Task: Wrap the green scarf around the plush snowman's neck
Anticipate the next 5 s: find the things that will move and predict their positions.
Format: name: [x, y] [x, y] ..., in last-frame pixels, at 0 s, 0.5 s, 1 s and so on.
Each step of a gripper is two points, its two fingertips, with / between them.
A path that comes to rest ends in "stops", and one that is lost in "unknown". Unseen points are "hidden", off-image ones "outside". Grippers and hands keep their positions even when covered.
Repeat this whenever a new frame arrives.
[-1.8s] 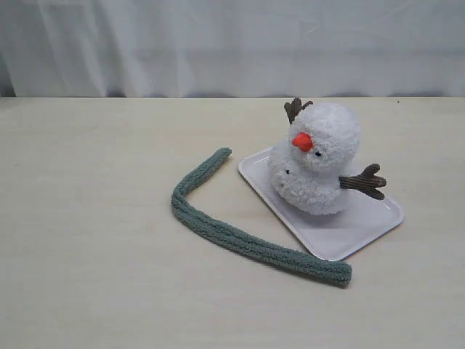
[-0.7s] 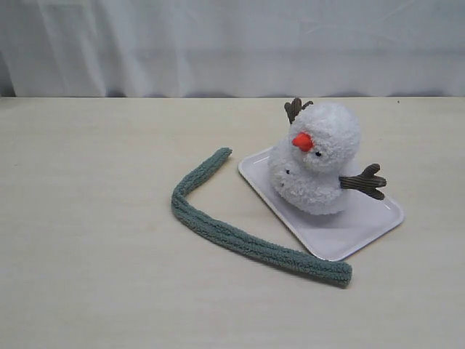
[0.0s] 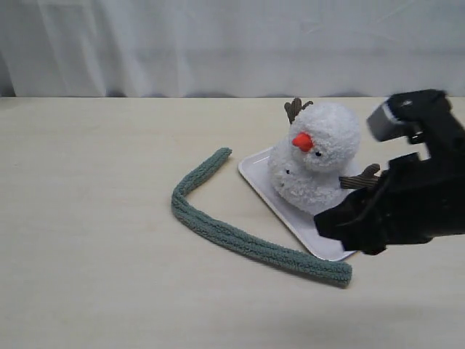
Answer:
green scarf: [240, 233] [240, 233] [240, 233] [241, 232] [252, 232] [208, 181] [280, 134] [306, 133] [311, 143] [318, 148] [320, 151]
robot's right gripper: [325, 219]/[357, 205] [210, 246]/[243, 217] [194, 247]/[219, 216] [215, 240]/[236, 208] [235, 232]/[237, 229] [203, 163]/[205, 160] [277, 84]/[280, 81] [335, 84]/[339, 83] [346, 100]/[350, 99] [352, 94]/[356, 93] [352, 121]/[358, 120]

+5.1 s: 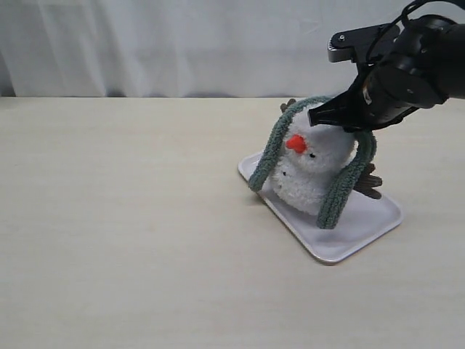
green scarf: [320, 151] [321, 148] [321, 148] [320, 148] [318, 150] [320, 150] [318, 151] [319, 158] [320, 162] stops
robot's right gripper: [345, 122]/[365, 118] [355, 99]/[386, 96] [365, 130]/[368, 129] [365, 146]/[368, 146] [356, 164]/[359, 163] [364, 100]/[367, 100] [333, 101]/[336, 101] [349, 99]/[352, 99] [355, 104]/[358, 103] [325, 78]/[328, 77] [309, 109]/[311, 109]

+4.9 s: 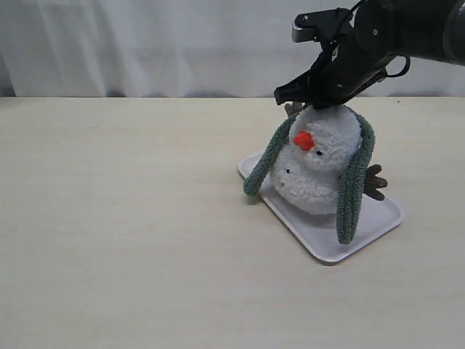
robot's right gripper: [307, 105]/[310, 105] [335, 109]/[337, 108] [368, 104]/[371, 103] [370, 155]/[373, 155] [380, 127]/[383, 127] [370, 146]/[401, 141] [353, 220]/[385, 217] [353, 216]/[384, 215] [337, 227]/[368, 224] [336, 226]/[345, 225] [339, 244]/[342, 243]

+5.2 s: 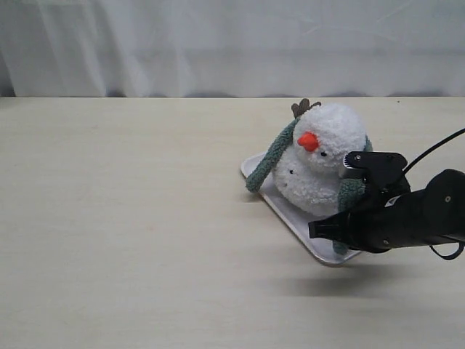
green scarf: [321, 174] [318, 168] [307, 165] [307, 166] [312, 172] [315, 175] [315, 175] [315, 175] [312, 175] stops
robot's right gripper: [338, 233]/[341, 233] [330, 231]/[333, 231] [308, 205]/[311, 205] [299, 215]/[302, 215] [267, 229]/[299, 225] [253, 254]/[285, 248] [282, 157]/[285, 156] [357, 92]/[360, 92] [354, 141]/[357, 141] [346, 153]/[349, 153] [382, 132]/[412, 138]

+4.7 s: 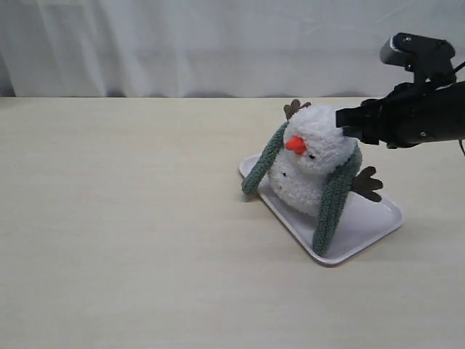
green scarf: [309, 174] [311, 174] [311, 174] [310, 174] [313, 186] [319, 206] [321, 216] stops
white plush snowman: [315, 161] [317, 160] [318, 160] [316, 160] [318, 171] [322, 192] [323, 203] stops
white rectangular tray: [321, 199] [322, 199] [322, 199] [321, 199] [318, 211] [314, 230] [312, 240] stops
robot's right gripper: [343, 130]/[363, 131] [416, 163]/[448, 170] [403, 219]/[434, 228] [392, 218]/[420, 229] [396, 221]/[408, 225] [400, 219]/[404, 220] [387, 210]/[396, 211] [392, 191]/[416, 196] [404, 219]/[426, 225] [402, 256]/[425, 264] [382, 248]/[402, 256]

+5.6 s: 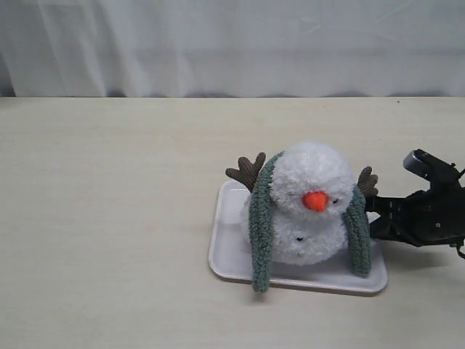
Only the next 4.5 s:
green scarf: [307, 212] [296, 200] [286, 187] stops
white plush snowman: [304, 203] [294, 189] [283, 176] stops
white rectangular tray: [297, 238] [288, 225] [279, 212] stops
robot's right gripper: [372, 231]/[376, 232] [369, 201]/[372, 203] [342, 202]/[353, 208] [361, 168]/[380, 174] [419, 101]/[426, 101] outside outside outside [398, 131]/[401, 129] [271, 107]/[274, 106]

